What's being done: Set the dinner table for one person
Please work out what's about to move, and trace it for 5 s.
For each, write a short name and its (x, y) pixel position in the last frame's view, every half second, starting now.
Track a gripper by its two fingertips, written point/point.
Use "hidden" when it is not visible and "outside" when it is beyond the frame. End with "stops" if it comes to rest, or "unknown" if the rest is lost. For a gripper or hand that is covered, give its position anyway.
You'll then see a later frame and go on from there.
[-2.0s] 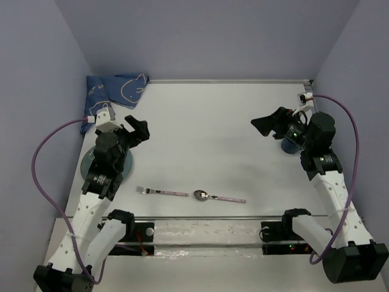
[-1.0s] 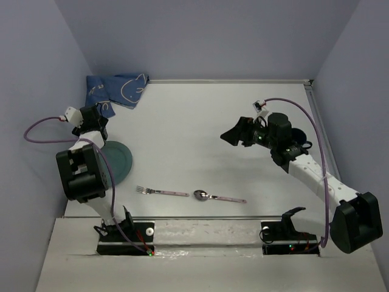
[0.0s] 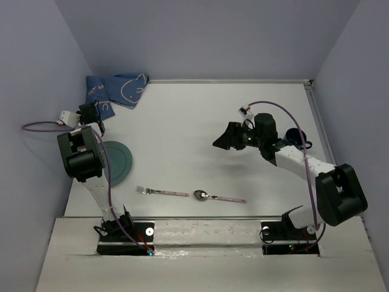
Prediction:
blue cloth placemat: (113, 94) (113, 94) (113, 94) (129, 84) (179, 61) (201, 106) (200, 123) (200, 136) (200, 136) (201, 136) (199, 133)
robot's left gripper: (88, 132)/(91, 121) (86, 135)/(88, 120) (88, 123)/(88, 123) (125, 98)/(125, 98) (155, 17)/(155, 17) (164, 86)/(167, 83) (143, 111)/(152, 98) (135, 140)/(145, 131) (142, 139)/(151, 132) (147, 134)/(154, 129) (140, 140)/(152, 131)
robot's right gripper: (212, 144)/(222, 143) (211, 146)/(220, 146) (211, 147)/(220, 147) (210, 138)/(219, 138) (221, 113)/(232, 111) (228, 122)/(243, 121) (237, 138)/(247, 139) (247, 151)/(255, 153) (252, 157)/(265, 163) (245, 164)/(253, 168) (247, 144)/(247, 144)

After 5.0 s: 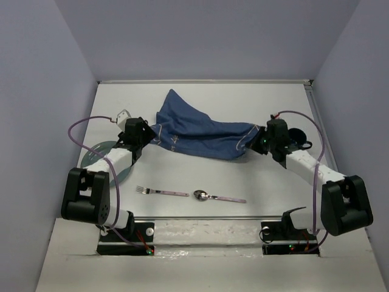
blue cloth placemat: (199, 133) (205, 126) (204, 128) (205, 129) (204, 130) (204, 133) (195, 122) (201, 111) (201, 86) (201, 128) (202, 134)
robot's left gripper: (140, 140)/(152, 131) (143, 149)/(155, 140) (150, 151)/(162, 144) (161, 146)/(161, 146) (158, 146)/(158, 146) (147, 130)/(147, 130) (117, 77)/(117, 77) (130, 62)/(130, 62) (133, 91)/(133, 91) (144, 144)/(144, 144) (141, 155)/(141, 155)
robot's right gripper: (247, 143)/(247, 143) (256, 103)/(256, 103) (251, 110)/(251, 110) (251, 116)/(251, 116) (253, 115)/(253, 115) (259, 116)/(259, 116) (278, 78)/(278, 78) (267, 58)/(267, 58) (268, 82)/(268, 82) (257, 150)/(257, 150) (258, 163)/(258, 163)

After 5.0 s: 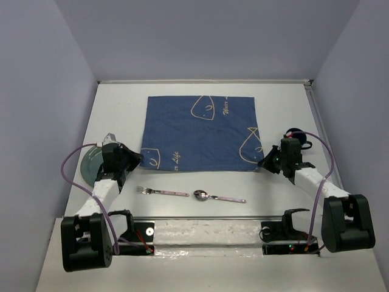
dark blue mug: (295, 141) (295, 141) (295, 141) (295, 141) (295, 141) (295, 141) (290, 134) (269, 97) (247, 103) (242, 108) (241, 109)
robot's left gripper: (141, 155)/(141, 155) (140, 160)/(140, 160) (135, 164)/(142, 156) (121, 143)/(136, 132) (143, 136)/(162, 140) (146, 136)/(166, 144) (146, 135)/(166, 143) stops
robot's right gripper: (258, 163)/(258, 163) (262, 165)/(262, 165) (260, 166)/(264, 169) (262, 147)/(272, 154) (282, 119)/(293, 124) (288, 129)/(294, 132) (289, 134)/(289, 134) (265, 87)/(265, 87) (238, 99)/(238, 99) (233, 104)/(233, 104) (233, 107)/(233, 107)

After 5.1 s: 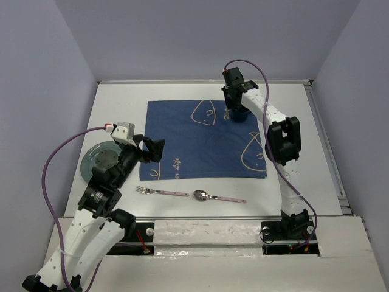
round teal plate: (106, 164) (106, 164) (106, 164) (106, 164) (106, 164) (106, 164) (105, 164) (117, 154) (161, 122) (195, 128) (197, 132)
robot's left gripper: (143, 135)/(164, 139) (127, 140)/(148, 135) (99, 132)/(121, 124) (114, 141)/(136, 137) (115, 138)/(136, 135) (112, 138)/(134, 134) (111, 137)/(133, 134) stops
robot's right gripper: (232, 107)/(235, 106) (223, 99)/(237, 98) (146, 146)/(155, 145) (137, 158)/(144, 158) (127, 158)/(134, 159) (125, 160)/(128, 161) (124, 161)/(124, 161) (130, 152)/(130, 152) (175, 117)/(175, 117) (212, 135)/(212, 135) (213, 135)/(213, 135)

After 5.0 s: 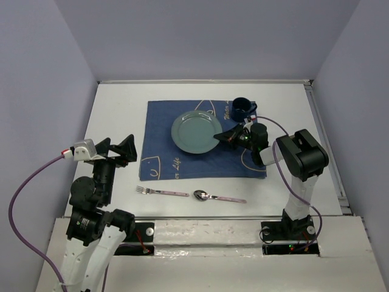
pink-handled spoon: (219, 197) (219, 197) (219, 197) (219, 197) (219, 197) (219, 197) (219, 197) (219, 197) (217, 198) (216, 194) (217, 168)
robot's right gripper: (214, 136)/(214, 136) (215, 139)/(215, 139) (215, 141)/(215, 141) (215, 139)/(217, 143) (215, 138)/(220, 146) (220, 152)/(227, 159) (209, 173)/(217, 171) (217, 195)/(230, 191) (220, 204)/(230, 198) (217, 203)/(217, 202) (214, 176)/(215, 175)

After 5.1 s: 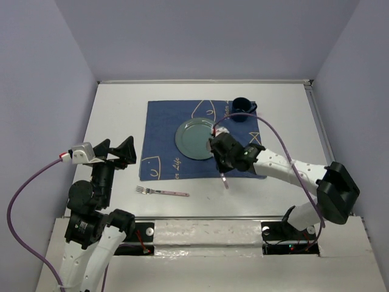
pink-handled spoon: (217, 163) (231, 137) stops
pink-handled fork: (162, 192) (162, 192) (162, 192) (162, 192) (162, 192) (162, 192) (162, 192) (162, 192) (158, 177) (154, 149) (157, 138)
robot's left gripper: (109, 138)/(131, 135) (109, 138)/(131, 136) (109, 138)/(131, 136) (109, 138)/(131, 136) (110, 138)/(132, 135) (111, 138)/(133, 135) (108, 140)/(129, 135) (108, 140)/(130, 135) (103, 141)/(125, 135) (96, 143)/(118, 136) (98, 143)/(120, 136)
robot's right gripper: (219, 166)/(220, 166) (231, 139)/(232, 139) (232, 141)/(233, 141) (231, 140)/(235, 140) (231, 137)/(235, 137) (174, 172)/(181, 166) (169, 190)/(173, 182) (167, 197)/(170, 191) (168, 190)/(169, 190) (156, 134)/(157, 134) (158, 141)/(159, 141)

